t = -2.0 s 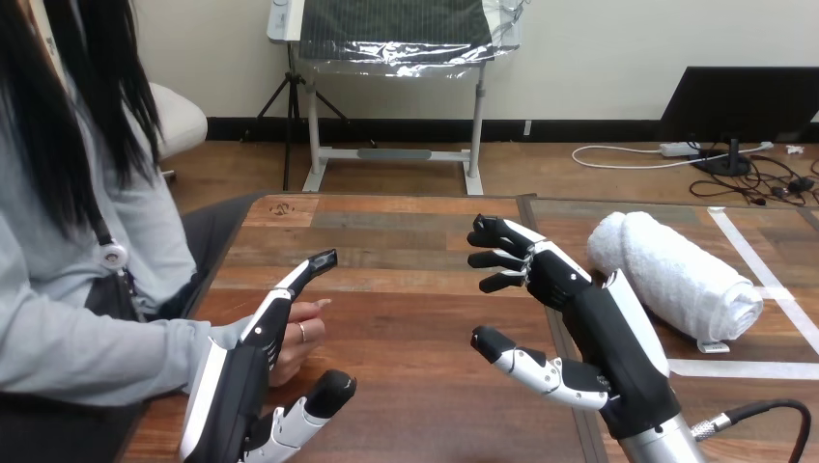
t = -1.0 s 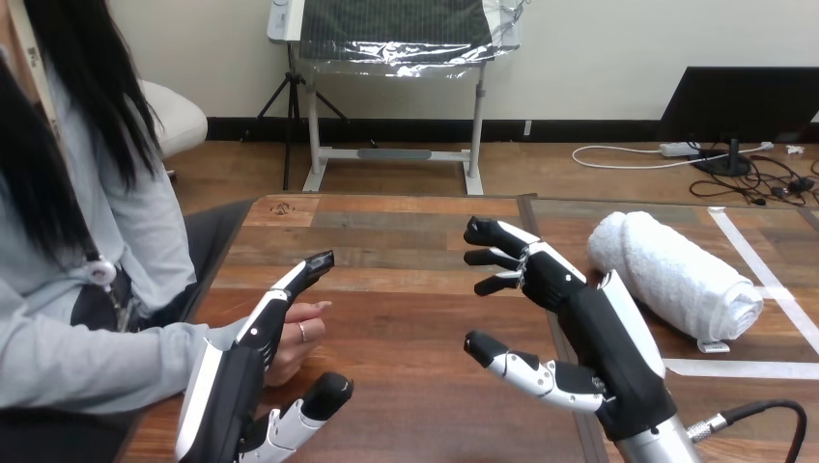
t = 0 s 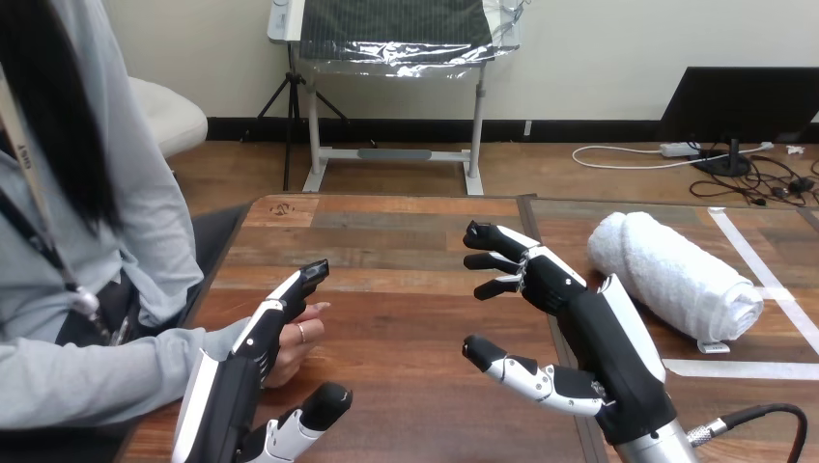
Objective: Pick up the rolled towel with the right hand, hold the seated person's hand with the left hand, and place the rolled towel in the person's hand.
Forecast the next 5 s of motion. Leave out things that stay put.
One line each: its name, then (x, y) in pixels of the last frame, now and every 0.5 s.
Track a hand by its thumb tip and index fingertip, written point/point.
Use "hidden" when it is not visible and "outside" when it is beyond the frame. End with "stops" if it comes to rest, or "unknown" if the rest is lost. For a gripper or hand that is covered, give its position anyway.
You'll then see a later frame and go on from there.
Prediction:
left robot hand: (344, 391)/(328, 265) (346, 391)/(329, 266) (348, 391)/(333, 268) (354, 392)/(339, 270) (358, 392)/(342, 271) (360, 392)/(343, 271) stops
right robot hand: (467, 345)/(468, 229) (466, 340)/(468, 223) (491, 325)/(513, 191) (535, 276)/(575, 140) (575, 218)/(630, 90) (606, 167)/(674, 50) (636, 116)/(718, 9) (644, 131)/(722, 37) (645, 162)/(717, 81) (646, 193)/(712, 125) (644, 213)/(706, 152)

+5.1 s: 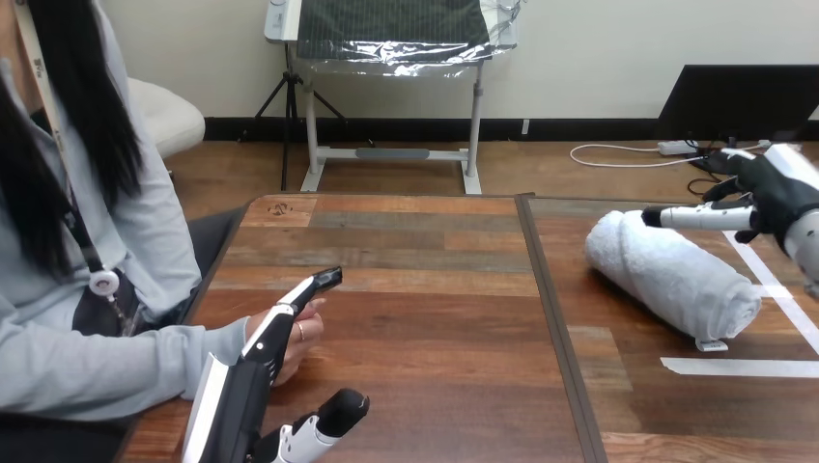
rolled white towel: (674, 278) (674, 278) (674, 278) (673, 278) (671, 278) (669, 278) (670, 276) (667, 276) (660, 277) (649, 275) (630, 271)
left robot hand: (362, 398)/(342, 274) (361, 402)/(340, 272) (358, 409)/(337, 276) (358, 414)/(336, 273) (357, 425)/(338, 275) (355, 436)/(340, 278) (354, 443)/(340, 282) (356, 447)/(343, 285) (360, 448)/(347, 285) (370, 442)/(356, 276) (380, 435)/(366, 268)
right robot hand: (644, 217)/(705, 157) (627, 228)/(690, 168) (622, 239)/(682, 181) (619, 257)/(677, 196) (615, 261)/(673, 199) (611, 264)/(669, 201) (612, 275)/(667, 215) (609, 277)/(662, 219) (599, 270)/(654, 214) (588, 263)/(640, 211) (568, 265)/(613, 211)

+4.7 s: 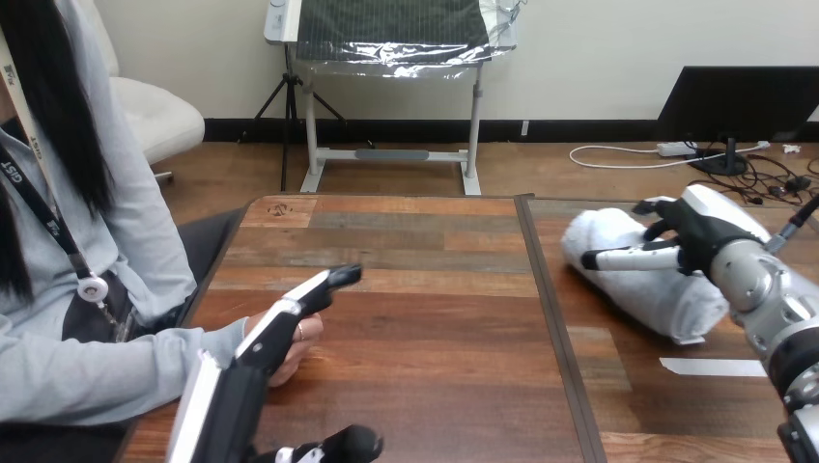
rolled white towel: (644, 274) (620, 268) (597, 263) (578, 264) (577, 261) (584, 257) (591, 254) (597, 252) (601, 251) (605, 250) (608, 249)
left robot hand: (375, 439)/(361, 271) (384, 433)/(369, 266) (393, 427)/(378, 262) (398, 426)/(381, 260) (399, 426)/(380, 261) (399, 426)/(380, 262) (400, 423)/(381, 265) (401, 419)/(383, 267) (404, 410)/(387, 259) (407, 402)/(391, 251) (408, 398)/(392, 249)
right robot hand: (582, 260)/(633, 208) (559, 269)/(600, 212) (536, 279)/(566, 216) (510, 303)/(529, 234) (498, 364)/(508, 291) (515, 400)/(517, 325) (527, 396)/(524, 321) (539, 370)/(534, 291) (561, 280)/(567, 185) (583, 191)/(600, 79) (592, 145)/(617, 27)

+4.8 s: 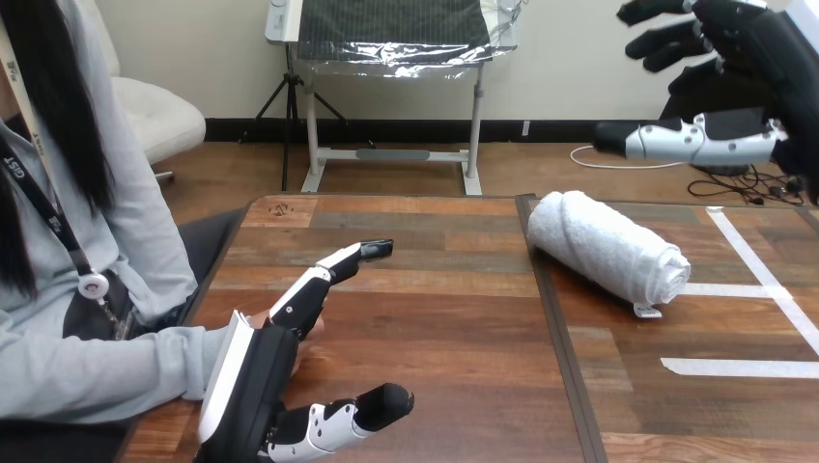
left robot hand: (408, 397)/(393, 247) (407, 401)/(391, 252) (405, 406)/(390, 258) (404, 414)/(388, 267) (404, 424)/(386, 278) (403, 432)/(385, 287) (395, 445)/(381, 284) (387, 455)/(377, 288) (382, 461)/(380, 302) (385, 461)/(381, 301) (383, 461)/(382, 310)
right robot hand: (596, 137)/(619, 15) (585, 158)/(615, 45) (573, 178)/(610, 74) (568, 221)/(611, 130) (566, 262)/(614, 185) (561, 280)/(613, 214) (554, 275)/(609, 202) (551, 292)/(604, 213) (554, 299)/(598, 216) (561, 301)/(592, 227) (577, 305)/(591, 243)

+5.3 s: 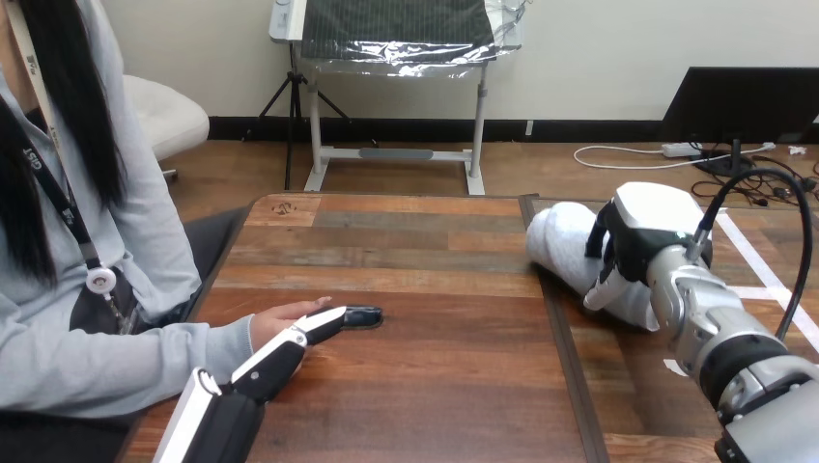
left robot hand: (381, 461)/(383, 316) (379, 461)/(379, 320) (383, 461)/(384, 317) (390, 461)/(392, 306) (390, 461)/(392, 307) (390, 461)/(392, 310) (391, 461)/(392, 314) (395, 461)/(398, 314) (407, 461)/(411, 306) (426, 456)/(429, 295) (425, 453)/(429, 292)
right robot hand: (586, 307)/(590, 253) (581, 313)/(585, 266) (564, 315)/(572, 270) (541, 322)/(541, 278) (511, 389)/(503, 335) (522, 395)/(512, 342) (540, 419)/(526, 363) (557, 417)/(545, 361) (569, 332)/(573, 266) (591, 212)/(619, 118) (601, 138)/(630, 30)

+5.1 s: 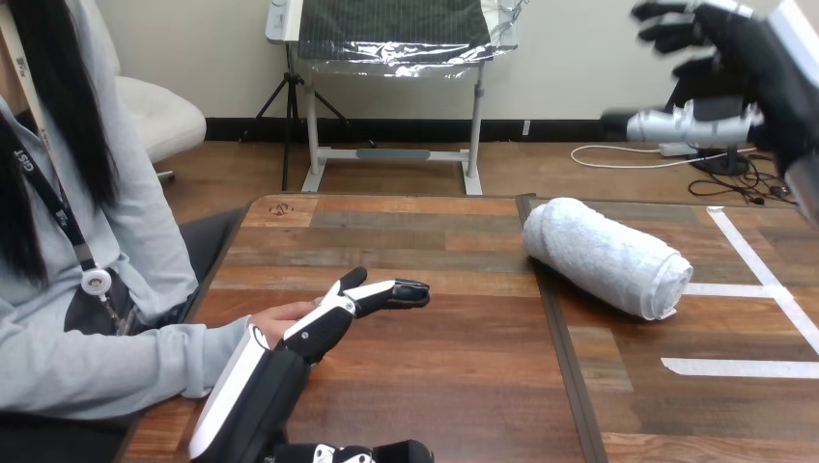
left robot hand: (425, 453)/(429, 292) (424, 450)/(426, 290) (424, 450)/(426, 290) (424, 453)/(426, 293) (417, 461)/(424, 301) (408, 461)/(418, 313) (399, 461)/(409, 316) (392, 461)/(404, 332) (386, 461)/(400, 344) (384, 461)/(400, 354) (382, 461)/(398, 364)
right robot hand: (603, 123)/(632, 13) (601, 98)/(651, 12) (598, 132)/(637, 40) (589, 198)/(636, 121) (576, 255)/(630, 191) (571, 276)/(627, 208) (571, 289)/(624, 217) (571, 296)/(619, 227) (574, 297)/(612, 235) (579, 298)/(606, 243) (590, 304)/(604, 257)

